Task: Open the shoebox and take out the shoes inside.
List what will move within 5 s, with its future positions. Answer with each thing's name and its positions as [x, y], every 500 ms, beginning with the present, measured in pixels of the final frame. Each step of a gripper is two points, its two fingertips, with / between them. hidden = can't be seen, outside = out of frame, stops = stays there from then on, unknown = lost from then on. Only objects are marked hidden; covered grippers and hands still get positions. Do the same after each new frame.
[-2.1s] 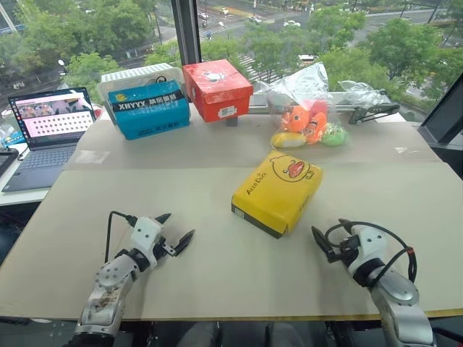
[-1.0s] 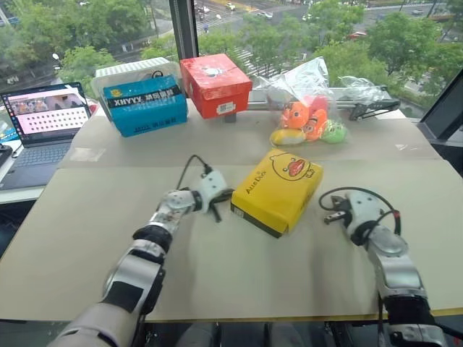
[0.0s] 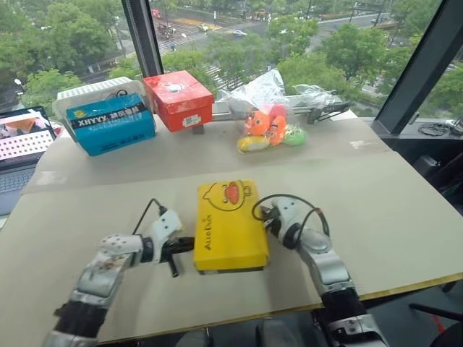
yellow duck shoebox: [231, 227] [227, 230] [232, 228] [232, 228] [228, 228] [200, 225] [175, 222] [173, 227] [173, 227] [174, 225] [176, 223]
green shoe with white sole: hidden hidden hidden hidden hidden hidden [227, 230] [225, 230] [226, 230] [226, 229] [201, 222]
green shoe with white sole: hidden hidden hidden hidden hidden hidden [199, 227] [198, 227] [198, 227] [198, 226] [182, 226]
left gripper: [198, 240]/[198, 245] [179, 225]/[183, 235] [165, 202]/[173, 218] [156, 176]/[164, 212] [144, 191]/[145, 234] [126, 181]/[133, 225] [113, 174]/[125, 220] [134, 205]/[140, 245] [143, 205]/[149, 246] [146, 209]/[152, 250] [146, 212]/[152, 252]
right gripper: [260, 207]/[258, 215] [274, 206]/[268, 217] [301, 202]/[290, 216] [305, 197]/[292, 218] [262, 228]/[260, 234] [217, 220]/[215, 224] [169, 213]/[167, 216] [211, 192]/[216, 210] [211, 222]/[230, 253] [217, 235]/[228, 251] [201, 223]/[204, 233]

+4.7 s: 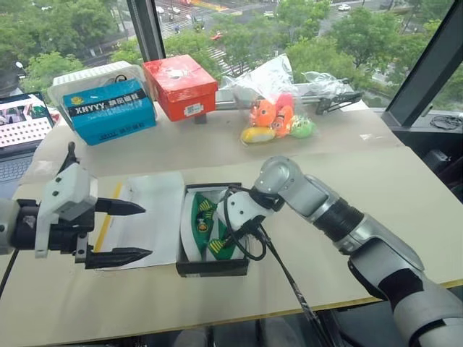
yellow duck shoebox: [174, 224] [177, 223] [181, 221] [187, 220] [187, 215] [185, 216] [185, 217] [192, 218] [199, 224] [174, 223] [154, 218]
green shoe with white sole: [226, 228] [185, 219] [198, 212] [208, 194] [241, 74] [298, 140] [333, 181] [335, 182] [332, 183] [325, 181] [331, 182]
green shoe with white sole: [198, 225] [171, 226] [184, 225] [200, 222] hidden hidden hidden hidden [211, 228] [202, 224] [181, 219]
left gripper: [146, 211]/[153, 252] [146, 213]/[152, 253] [147, 210]/[153, 251] [148, 208]/[153, 249] [151, 207]/[156, 248] [153, 205]/[156, 245] stops
right gripper: [221, 239]/[225, 246] [188, 212]/[190, 225] [193, 201]/[195, 212] [193, 182]/[192, 192] [247, 43]/[244, 54] [289, 129]/[289, 136] [303, 182]/[300, 192] [272, 193]/[270, 199] [254, 215]/[252, 219] [243, 228]/[241, 232] [241, 221]/[239, 225]

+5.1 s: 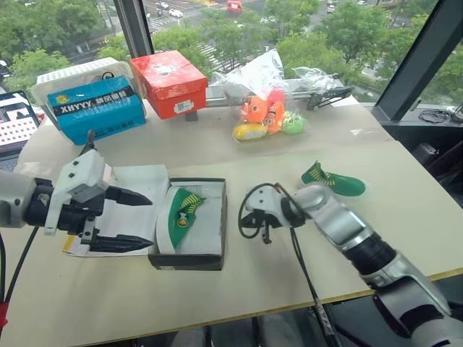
yellow duck shoebox: [150, 218] [148, 219] [148, 219] [147, 218] [147, 217] [148, 213] [144, 219] [138, 225] [137, 227] [141, 224] [143, 223]
green shoe with white sole: [333, 182] [328, 181] [328, 181] [326, 180] [323, 180] [317, 182] [317, 182] [319, 181] [320, 180] [326, 181] [330, 182]
green shoe with white sole: [177, 218] [173, 220] [173, 220] [172, 219] [172, 218] [173, 214] [168, 219] [166, 218] [169, 191] [211, 141] [273, 173]
left gripper: [153, 204]/[155, 243] [137, 195]/[143, 232] [101, 203]/[114, 240] [100, 207]/[115, 244] [101, 208]/[116, 246] [105, 208]/[119, 246] [108, 207]/[123, 245] [111, 205]/[125, 242] [114, 203]/[127, 240] [130, 202]/[140, 238] [145, 201]/[152, 237]
right gripper: [241, 219]/[239, 224] [213, 173]/[211, 178] [171, 184]/[185, 217] [174, 187]/[186, 212] [174, 194]/[184, 210] [177, 203]/[182, 210] [173, 207]/[176, 212] [169, 196]/[170, 202] [169, 164]/[169, 170] [218, 115]/[218, 121] [287, 149]/[287, 154]

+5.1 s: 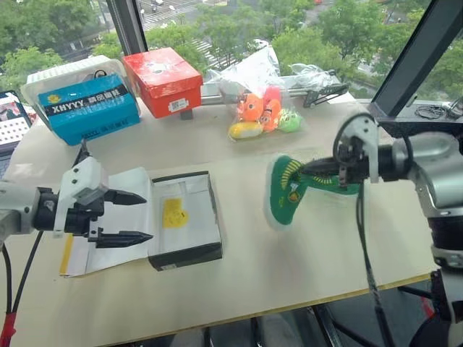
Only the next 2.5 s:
yellow duck shoebox: [143, 223] [142, 223] [143, 222] [145, 221] [147, 220] [152, 218]
green shoe with white sole: [285, 191] [284, 182] [270, 181] [270, 183] [271, 184] [274, 185]
left gripper: [147, 201]/[153, 236] [139, 205]/[146, 241] [135, 205]/[143, 241] [91, 192]/[111, 212] [37, 176]/[70, 175] [14, 175]/[54, 166]
right gripper: [299, 168]/[299, 172] [287, 163]/[287, 168] [272, 165]/[272, 169] [280, 167]/[271, 174] [291, 170]/[272, 179] [310, 171]/[284, 180]

